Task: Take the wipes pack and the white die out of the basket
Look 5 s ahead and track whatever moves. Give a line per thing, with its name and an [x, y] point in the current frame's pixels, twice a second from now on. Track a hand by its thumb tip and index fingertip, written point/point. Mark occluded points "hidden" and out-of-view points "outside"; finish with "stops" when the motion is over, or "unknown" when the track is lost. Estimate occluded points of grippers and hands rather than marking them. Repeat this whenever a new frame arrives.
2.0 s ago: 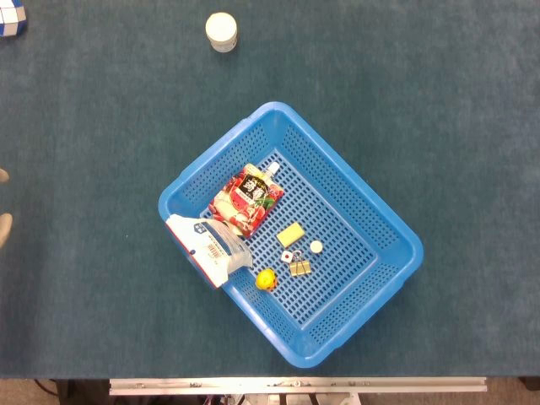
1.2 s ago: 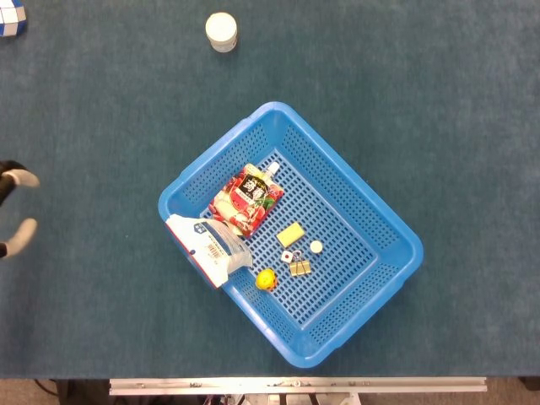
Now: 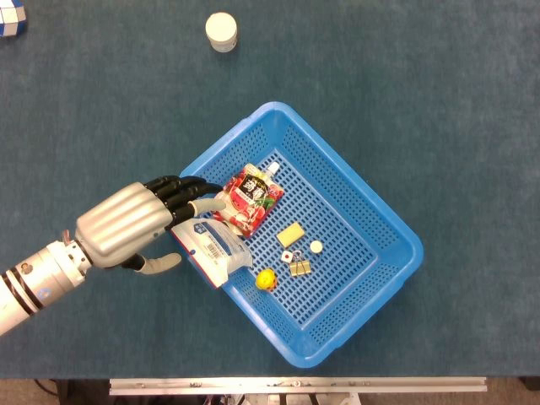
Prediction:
white wipes pack: [211, 249] [212, 250] [221, 267] [223, 268] [198, 219] [135, 125] [36, 130] [52, 181] [67, 202] [67, 197] [97, 246]
left robot hand: [177, 258]/[222, 205] [174, 264]/[219, 226] [191, 283]/[221, 260] [199, 284]/[224, 259] [175, 238]/[194, 205] [120, 153]/[126, 111] [31, 153]/[27, 119] [36, 204]/[40, 116] [57, 212]/[61, 123] [61, 202]/[50, 100] [40, 187]/[18, 80]
right robot hand: outside outside outside outside outside outside outside outside [524, 191]/[522, 105] [504, 193]/[493, 109] [501, 196]/[490, 112]

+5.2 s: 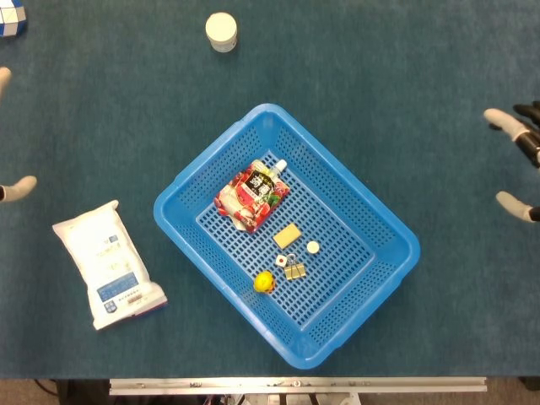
left robot hand: [32, 181]/[5, 72] [54, 196]/[38, 90] [54, 200]/[37, 93] [52, 201]/[33, 93] [47, 205]/[24, 97] [42, 207]/[18, 100] [43, 207]/[18, 100] [46, 208]/[21, 102] [42, 210]/[17, 103] stops
right robot hand: [500, 197]/[489, 114] [435, 214]/[403, 164] [361, 253]/[317, 211] [338, 265]/[302, 238] [325, 275]/[289, 254] [320, 278]/[284, 261] [322, 280]/[285, 266] [318, 275]/[284, 260] [311, 273]/[284, 261] [306, 271]/[283, 263] [308, 275]/[285, 266]

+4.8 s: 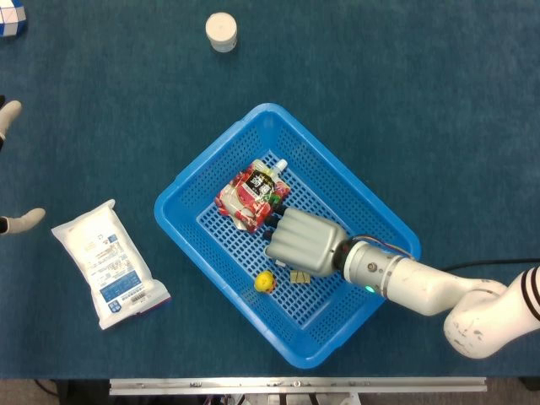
left robot hand: [41, 213]/[17, 105] [42, 213]/[18, 106] [46, 212]/[24, 104] [49, 211]/[27, 104] [46, 213]/[22, 106] [40, 214]/[13, 107] [39, 212]/[11, 104] stops
right robot hand: [303, 268]/[280, 260] [316, 286]/[291, 275] [321, 288]/[297, 279] [323, 289]/[301, 280] [302, 271]/[279, 262] [289, 270]/[264, 264] [289, 267]/[271, 261] [287, 266]/[274, 260] [286, 265]/[275, 259] [294, 254]/[283, 246] [335, 194]/[323, 181]

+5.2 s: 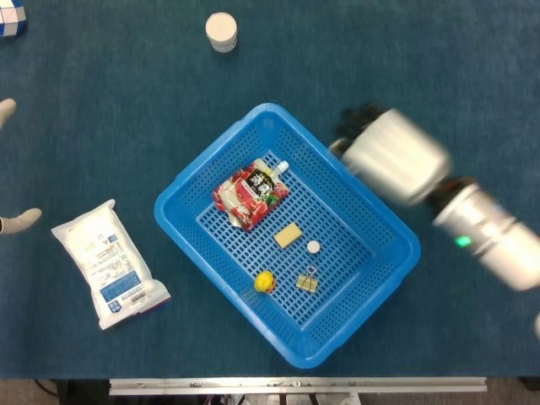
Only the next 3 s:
white die: hidden [428, 143] [397, 163] [398, 157] stops
left robot hand: [37, 213]/[11, 103] [50, 210]/[30, 103] [44, 210]/[21, 103] [29, 210]/[6, 104] [10, 228]/[0, 123] outside outside
right robot hand: [352, 170]/[339, 155] [432, 148]/[421, 132] [412, 161]/[376, 114] outside outside outside outside

